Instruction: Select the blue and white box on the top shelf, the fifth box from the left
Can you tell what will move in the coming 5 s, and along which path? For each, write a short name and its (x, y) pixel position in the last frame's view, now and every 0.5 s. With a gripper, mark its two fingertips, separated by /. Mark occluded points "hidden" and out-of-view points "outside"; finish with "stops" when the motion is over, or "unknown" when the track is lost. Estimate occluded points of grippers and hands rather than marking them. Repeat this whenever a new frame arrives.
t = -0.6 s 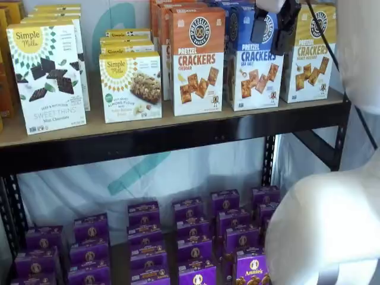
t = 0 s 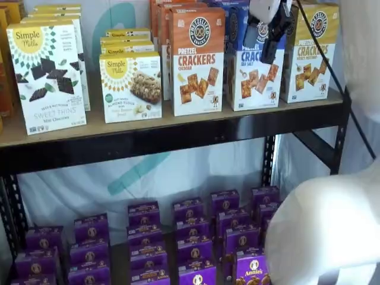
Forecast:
black robot gripper: (249, 46)/(267, 62) (241, 30)/(257, 47) (234, 14)/(247, 32) (234, 6)/(244, 22) (235, 1)/(244, 16) (238, 2)/(246, 17) (240, 6)/(249, 21) (243, 11)/(251, 26) (246, 16)/(254, 31) (248, 20)/(256, 34) (248, 24)/(255, 36)

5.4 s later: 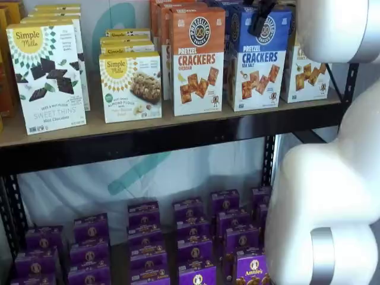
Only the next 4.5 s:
blue and white pretzel crackers box: (258, 59) (258, 59) (259, 59) (260, 59) (261, 58) (263, 57) (265, 56) (268, 56) (274, 64) (280, 76)
black robot gripper: (248, 26)/(254, 35) (249, 25)/(255, 34) (251, 24)/(257, 33) (253, 24)/(259, 33) (253, 24)/(259, 33) (256, 21)/(262, 30) (258, 19)/(264, 28) (261, 18)/(267, 27) (266, 24)/(273, 33) (272, 36)/(280, 46)

